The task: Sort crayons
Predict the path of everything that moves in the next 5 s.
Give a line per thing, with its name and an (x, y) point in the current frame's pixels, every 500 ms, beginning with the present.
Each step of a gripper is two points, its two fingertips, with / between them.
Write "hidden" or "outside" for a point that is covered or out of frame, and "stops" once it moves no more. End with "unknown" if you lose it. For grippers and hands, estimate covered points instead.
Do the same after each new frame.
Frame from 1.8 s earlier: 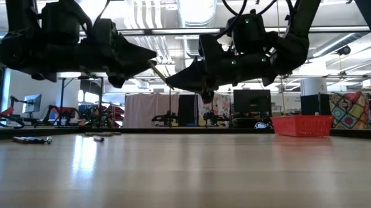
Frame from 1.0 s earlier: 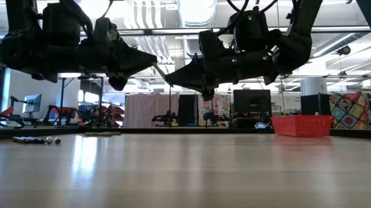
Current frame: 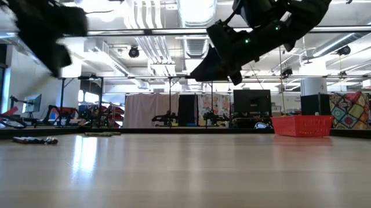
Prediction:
yellow crayon: (99, 135) (99, 135) (99, 135) (99, 135) (99, 135) (99, 135) (99, 135) (99, 135) (99, 135) (100, 135) (123, 135)
robot's left gripper: (52, 74)/(52, 74) outside (25, 66)/(7, 57) (70, 71)/(68, 70) (78, 84)/(78, 83) (78, 77)/(79, 75) (80, 74)/(81, 73) (80, 73)/(82, 73) (82, 71)/(84, 71) (82, 71)/(84, 70) (79, 75)/(80, 74)
robot's right gripper: (191, 77)/(195, 80) (194, 79)/(197, 82) (193, 78)/(197, 82) (177, 93)/(182, 97) (153, 104)/(159, 106) (136, 121)/(143, 122) (113, 119)/(119, 120) (110, 127)/(115, 128) (114, 135)/(117, 135) (113, 141)/(114, 141) (135, 137)/(135, 137)

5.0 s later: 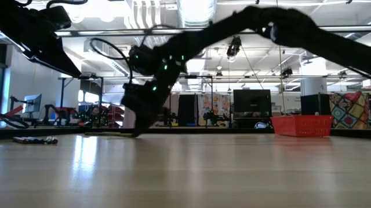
yellow crayon: (123, 135) (177, 129) (264, 112) hidden hidden hidden hidden hidden hidden hidden hidden
robot's left gripper: (79, 75)/(80, 74) (73, 106)/(74, 106) (83, 92)/(83, 91) (97, 66)/(97, 64) (96, 77)/(97, 77) (96, 78)/(98, 78) (102, 94)/(105, 94) (102, 113)/(104, 114) (100, 132)/(100, 134) (101, 138)/(101, 140) (109, 132)/(109, 132)
robot's right gripper: (135, 137)/(135, 137) (196, 115)/(196, 115) (342, 66)/(342, 66) outside outside outside outside outside/(311, 2) (321, 20)/(318, 27) (326, 27)/(322, 34) (300, 43)/(304, 51)

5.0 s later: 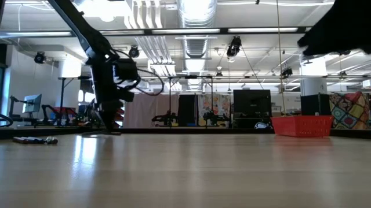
dark crayon: (96, 133) (144, 112) (170, 77) (160, 80) (123, 97) hidden hidden hidden hidden hidden hidden
robot's left gripper: (109, 132)/(109, 132) (155, 102)/(155, 102) (177, 62)/(177, 62) (174, 64)/(174, 64) (111, 95)/(111, 95) outside (1, 103)/outside (92, 109)/(92, 109) (112, 119)/(114, 120) (116, 130)/(115, 133) (115, 134)/(114, 137)
robot's right gripper: (300, 43)/(304, 51) (245, 69)/(248, 80) (191, 78)/(198, 85) (167, 79)/(175, 85) (178, 84)/(186, 88) (187, 78)/(193, 83) (187, 79)/(194, 84) (185, 76)/(192, 81) (188, 81)/(194, 85) (195, 92)/(201, 94) (201, 100)/(207, 101)

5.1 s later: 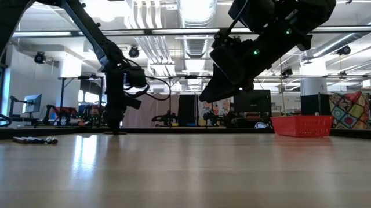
reddish crayon: (115, 133) (113, 133) (133, 128) (159, 99) (166, 71) (175, 64) (187, 62) (205, 68) hidden hidden hidden
robot's left gripper: (115, 136)/(114, 138) (116, 137)/(116, 138) (136, 129)/(136, 129) (164, 99)/(164, 99) (167, 62)/(167, 62) (185, 47)/(185, 47) (190, 56)/(190, 56) (184, 44)/(180, 37) (176, 50)/(174, 44) (160, 63)/(160, 58) (161, 73)/(161, 69)
robot's right gripper: (201, 100)/(207, 102) (200, 100)/(206, 101) (198, 97)/(204, 101) (198, 95)/(204, 99) (183, 68)/(190, 76) (171, 61)/(177, 70) (175, 67)/(176, 70) (197, 81)/(197, 81) (312, 53)/(312, 54) outside outside

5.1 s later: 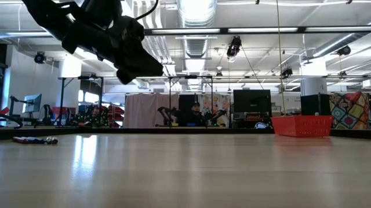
robot's left gripper: (162, 73)/(162, 69) (161, 75)/(162, 72) (161, 75)/(161, 73) (162, 74)/(162, 72) (168, 63)/(168, 61) (163, 73)/(162, 72) (154, 83)/(153, 81) (156, 80)/(156, 79) (129, 109)/(129, 107) (86, 110)/(85, 109) (51, 126)/(60, 125)
robot's right gripper: outside outside outside outside outside outside outside (370, 33)/outside (296, 59)/(306, 55) (227, 83)/(233, 90) (215, 81)/(221, 86)

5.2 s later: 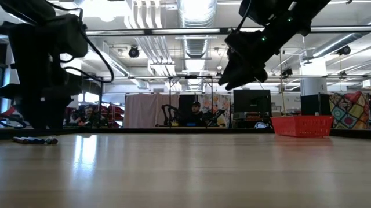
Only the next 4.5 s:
green crayon: (49, 140) (39, 140) (39, 140) (39, 140) (39, 140) (38, 136) (36, 142) (34, 147) (37, 151) (41, 152)
grey crayon: (20, 140) (13, 140) stops
blue crayon: (30, 140) (21, 140) (19, 140) (19, 140) (19, 140) (19, 140) (19, 140) (19, 140) hidden (19, 140)
dark blue crayon: (37, 140) (28, 140) (27, 140) (27, 140) (27, 140) (27, 140) (27, 140) (27, 140) hidden (27, 140)
robot's left gripper: (43, 133)/(56, 134) (55, 139)/(66, 142) (84, 112)/(79, 114) (72, 126)/(63, 128) (59, 142)/(48, 143) (70, 139)/(66, 140) (95, 84)/(94, 84) (90, 108)/(88, 105) (50, 143)/(37, 140) (51, 164)/(42, 169)
robot's right gripper: (219, 84)/(225, 88) (220, 87)/(226, 91) (220, 87)/(227, 91) (222, 89)/(229, 93) (223, 90)/(229, 94) (223, 90)/(229, 94) (213, 78)/(219, 81) (208, 74)/(214, 77) (211, 78)/(217, 81) (211, 79)/(217, 81)

